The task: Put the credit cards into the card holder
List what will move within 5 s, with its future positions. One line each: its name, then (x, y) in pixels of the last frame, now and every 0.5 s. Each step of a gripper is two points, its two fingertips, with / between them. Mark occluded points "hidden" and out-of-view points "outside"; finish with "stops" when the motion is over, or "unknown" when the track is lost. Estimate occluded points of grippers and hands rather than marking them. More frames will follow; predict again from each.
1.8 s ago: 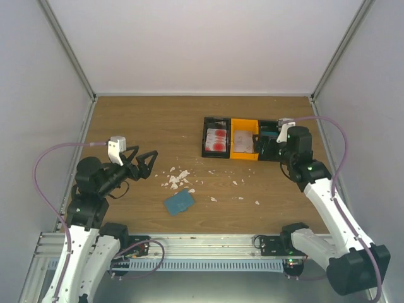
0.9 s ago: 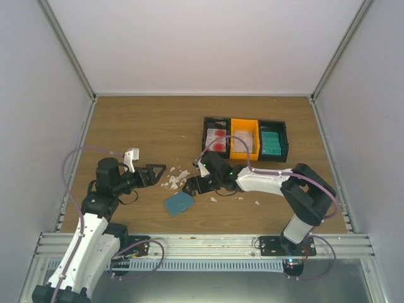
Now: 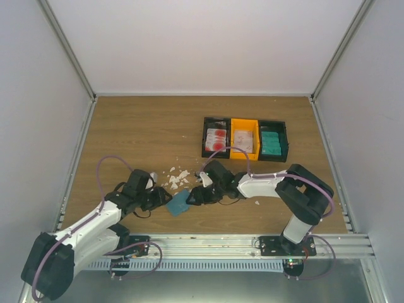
teal card holder: (179, 202) (179, 204) (182, 197) (216, 193) (222, 195) (201, 193) (189, 184) (198, 172) hidden (189, 193) (189, 192)
robot's left gripper: (165, 200)/(172, 197) (167, 202)/(171, 201) (167, 202)/(173, 200) (170, 178)/(181, 176) (168, 176)/(180, 174) (167, 168)/(181, 166) (163, 166)/(178, 163) (150, 154)/(166, 149) (150, 155)/(168, 151) (166, 180)/(177, 177) (172, 191)/(181, 188)
robot's right gripper: (187, 202)/(196, 201) (186, 199)/(191, 200) (186, 194)/(187, 194) (219, 177)/(221, 177) (233, 186)/(235, 185) (192, 188)/(197, 186) (193, 176)/(195, 174) (195, 178)/(196, 176) (186, 194)/(196, 178) (197, 193)/(206, 189) (197, 197)/(204, 195)

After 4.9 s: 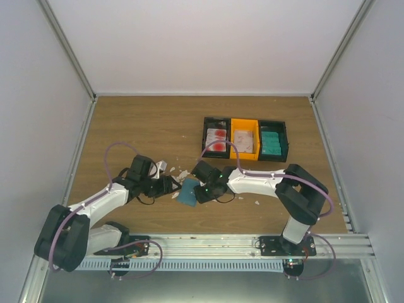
teal card holder: (189, 193) (192, 187) (192, 186) (193, 184) (192, 182) (192, 181) (192, 180) (193, 183) (191, 184) stops
robot's left gripper: (172, 190)/(181, 187) (177, 193)/(184, 190) (183, 190)/(186, 189) (186, 186)/(187, 186) (186, 184)/(187, 184) (186, 182)/(186, 182) (185, 182)/(186, 182) (183, 183)/(187, 182) (171, 180)/(184, 176) (164, 175)/(178, 171) (172, 177)/(180, 175)
robot's right gripper: (197, 198)/(203, 195) (201, 192)/(206, 190) (200, 191)/(205, 189) (199, 187)/(210, 184) (194, 181)/(205, 178) (209, 182)/(219, 180) (203, 181)/(208, 180) (203, 181)/(204, 181) (199, 178)/(200, 178) (189, 176)/(189, 176) (203, 183)/(204, 183)

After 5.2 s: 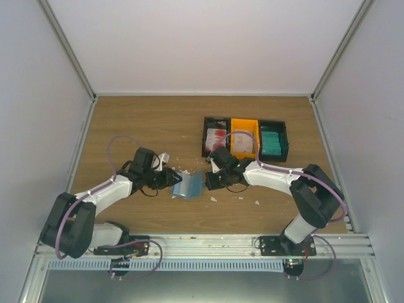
robot's left gripper: (177, 181)/(182, 179) (178, 186)/(186, 183) (189, 187)/(193, 186) (194, 190)/(197, 188) (196, 190)/(198, 189) (196, 191)/(197, 190) (192, 179)/(193, 179) (182, 187)/(184, 187) (184, 185)/(188, 185) (188, 176)/(194, 175) (191, 175)/(197, 174)
robot's right gripper: (207, 184)/(208, 184) (208, 185)/(209, 185) (211, 186)/(211, 186) (210, 180)/(219, 179) (204, 175)/(207, 174) (199, 185)/(199, 185) (199, 186)/(200, 186) (199, 186)/(200, 186) (198, 181)/(201, 180) (213, 132)/(220, 129) (231, 129)/(239, 122)

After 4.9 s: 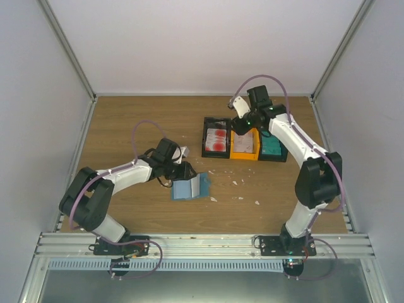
white card with red circles: (216, 145) (216, 145) (216, 145) (216, 145) (216, 146) (216, 146) (215, 145) (215, 143) (214, 131) (210, 149) (204, 161)
robot's left gripper: (190, 175)/(196, 175) (197, 163)/(205, 161) (200, 158)/(205, 157) (200, 158)/(203, 157) (199, 158)/(202, 157) (198, 158)/(201, 157) (197, 158)/(200, 157) (195, 157)/(198, 156) (183, 151)/(190, 149) (188, 150)/(198, 149) (196, 157)/(199, 156)
robot's right gripper: (230, 127)/(239, 120) (223, 128)/(230, 120) (210, 142)/(214, 135) (211, 146)/(213, 141) (209, 145)/(211, 141) (209, 149)/(211, 146) (211, 150)/(212, 148) (213, 141)/(213, 140) (216, 127)/(216, 126) (213, 145)/(213, 145) (205, 157)/(205, 157)

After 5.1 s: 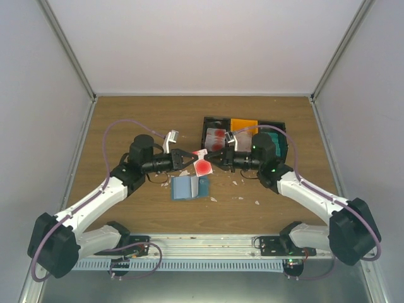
white card with red circles: (202, 163) (203, 166) (200, 175) (197, 182) (194, 184) (191, 185) (189, 186) (190, 184) (193, 186) (189, 185) (185, 185)
robot's left gripper: (197, 158)/(198, 158) (198, 160)/(198, 159) (187, 162)/(195, 160) (168, 187)/(177, 184) (169, 190)/(175, 188) (170, 191)/(174, 190) stops
robot's right gripper: (204, 157)/(205, 158) (204, 161)/(206, 161) (204, 166)/(204, 166) (198, 179)/(198, 179) (193, 180)/(193, 180) (192, 179)/(193, 179) (189, 183)/(190, 184) (192, 180)/(192, 180) (193, 182)/(194, 182) (191, 182)/(191, 182) (187, 182)/(188, 183)

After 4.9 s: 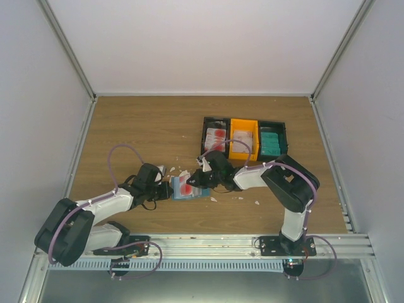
robot's left gripper: (171, 191)/(173, 191) (171, 191)/(173, 191) (172, 191)/(173, 191) (173, 191)/(174, 191) (173, 192)/(174, 192) (170, 190)/(174, 190) (174, 190)/(179, 189) stops

